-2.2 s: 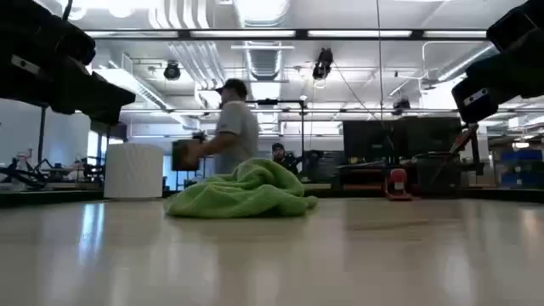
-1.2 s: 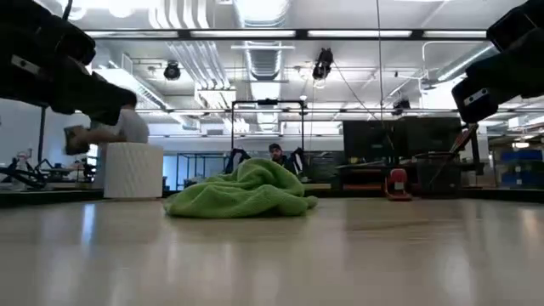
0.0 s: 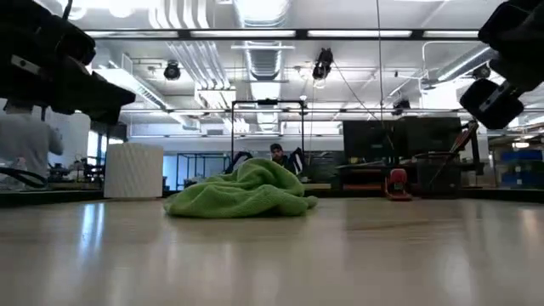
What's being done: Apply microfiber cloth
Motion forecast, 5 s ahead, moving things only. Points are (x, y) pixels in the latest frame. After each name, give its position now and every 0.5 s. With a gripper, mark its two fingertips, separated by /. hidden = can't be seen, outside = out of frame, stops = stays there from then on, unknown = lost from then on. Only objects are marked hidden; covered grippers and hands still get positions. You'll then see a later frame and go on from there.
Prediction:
smartphone in pink case: hidden hidden hidden hidden hidden hidden hidden hidden (463, 215) (453, 215) (437, 214)
left gripper: (134, 99)/(133, 94) (134, 99)/(133, 94) (134, 99)/(133, 94) (134, 98)/(133, 94) (137, 88)/(135, 86) (141, 45)/(139, 49) (150, 36)/(148, 40) (191, 49)/(189, 54) (247, 62)/(244, 67) (290, 99)/(287, 102) (324, 152)/(321, 153)
right gripper: (479, 36)/(490, 64) outside outside outside outside outside outside outside (424, 205)/(430, 207) (423, 202)/(436, 207) (422, 198)/(446, 208)

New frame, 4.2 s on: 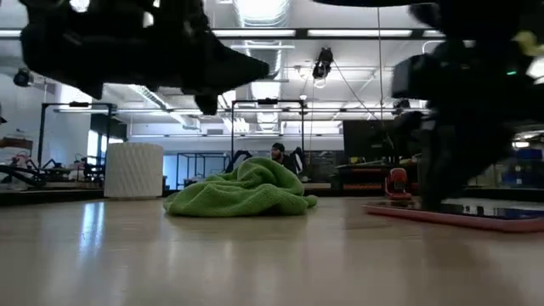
smartphone in pink case: (463, 215) (447, 214) (430, 214) (415, 212) (406, 203) (398, 195) (388, 186) (381, 165) (364, 104) (330, 42) (321, 36)
left gripper: (269, 67)/(266, 72) (304, 120)/(301, 123) (338, 173)/(335, 173) (366, 216)/(362, 213) (363, 217)/(360, 214) (359, 218)/(357, 215) (346, 216)/(344, 212) (320, 178)/(317, 182) (291, 96)/(292, 128) (292, 19)/(302, 79) (301, 19)/(308, 59)
right gripper: (424, 205)/(430, 207) (423, 200)/(440, 207) (422, 196)/(450, 208) (418, 191)/(453, 208) (402, 184)/(434, 204) (386, 178)/(415, 199) (389, 167)/(398, 194) (393, 144)/(386, 172) (374, 84)/(365, 110) (342, 24)/(333, 49) (334, 15)/(326, 41)

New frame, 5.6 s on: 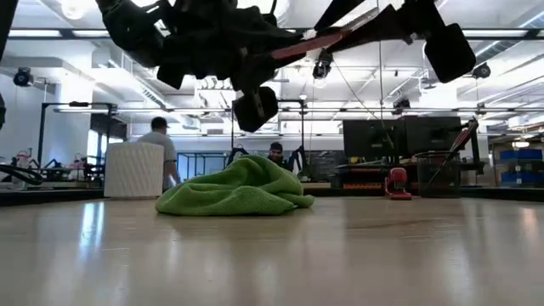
green microfiber cloth: (235, 190) (235, 190) (235, 190) (235, 190) (235, 190) (235, 190) (235, 190) (235, 190) (235, 190) (239, 191) (221, 188)
smartphone in pink case: (319, 40) (293, 58) (253, 83) (225, 101) (206, 82) (167, 51) (172, 87) (203, 117) (239, 128) (289, 166) (249, 154)
left gripper: (303, 37)/(306, 54) (276, 62)/(275, 73) (231, 89)/(226, 95) (200, 107)/(194, 111) (176, 94)/(171, 99) (132, 78)/(125, 84) (140, 105)/(132, 111) (170, 136)/(162, 142) (199, 152)/(190, 159) (257, 178)/(249, 181) (221, 166)/(216, 170)
right gripper: (315, 29)/(326, 51) (323, 22)/(339, 50) (356, 70)/(368, 91) (384, 86)/(388, 96) (333, 53)/(332, 62) (215, 37)/(226, 60) (185, 42)/(207, 63) (192, 51)/(210, 66) (245, 74)/(258, 87) (263, 59)/(277, 76) (324, 83)/(335, 95)

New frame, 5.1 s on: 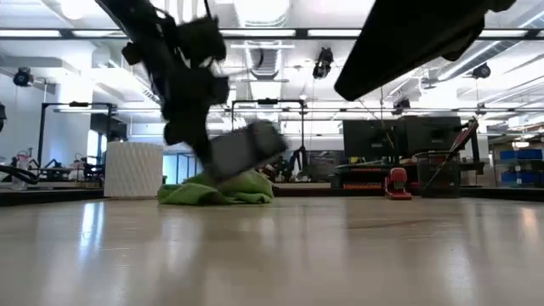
smartphone in pink case: (241, 151) (280, 167) (280, 183) (288, 201) (290, 205) stops
left gripper: (213, 164)/(209, 168) (244, 179)/(238, 183) (253, 192)/(246, 198) (235, 180)/(230, 187) (196, 150)/(192, 152) (126, 85)/(100, 86) outside outside outside outside outside
right gripper: (336, 88)/(347, 99) (345, 105)/(354, 113) (309, 155)/(316, 159) (294, 171)/(300, 174) (291, 140)/(297, 145) (282, 124)/(289, 129) (275, 113)/(280, 117) (269, 107)/(275, 112) (264, 104)/(270, 108) (263, 114)/(268, 118) (264, 122)/(269, 126)

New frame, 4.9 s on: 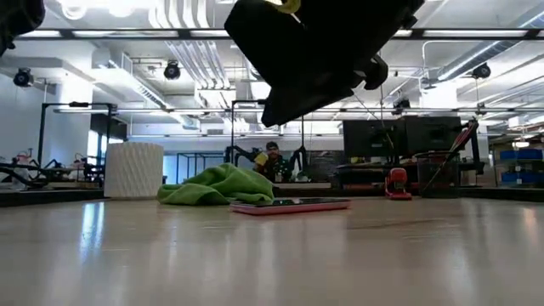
orange spray bottle: hidden hidden hidden hidden hidden (107, 112) (108, 112) (110, 112) (125, 111) (131, 110) (131, 110)
left gripper: outside outside outside outside outside (136, 2)/(119, 0) (130, 1)/(113, 1) (123, 0)/(106, 2) (111, 51)/(103, 55) (104, 90)/(97, 94) (104, 114)/(95, 118)
right gripper: (263, 122)/(268, 126) (269, 123)/(275, 128) (277, 127)/(282, 132) (298, 108)/(304, 114) (321, 77)/(328, 85) (343, 47)/(351, 57) (286, 30)/(302, 45) (208, 17)/(234, 37) (211, 10)/(228, 22) (272, 73)/(282, 78) (346, 159)/(353, 159)

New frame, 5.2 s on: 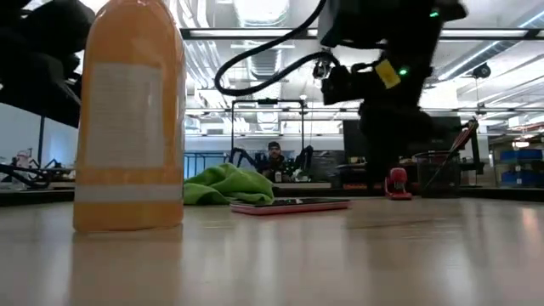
smartphone in pink case: (291, 206) (291, 206) (291, 206) (295, 206) (302, 206) (304, 206) (303, 206) (298, 205) (293, 205) stops
left gripper: (105, 122)/(96, 127) (105, 118)/(96, 123) (105, 111)/(96, 116) (107, 104)/(97, 110) (107, 104)/(98, 111) (108, 99)/(99, 105) (108, 98)/(99, 105) (108, 97)/(99, 104) (108, 96)/(99, 103) (108, 93)/(99, 101) (108, 91)/(99, 99)
right gripper: (369, 187)/(375, 184) (314, 162)/(325, 166) (301, 177)/(325, 179) (309, 187)/(336, 197) (315, 193)/(344, 201) (316, 201)/(353, 207) (319, 200)/(361, 206) (322, 195)/(355, 200) (324, 190)/(349, 195) (336, 178)/(352, 182) (352, 165)/(360, 167)

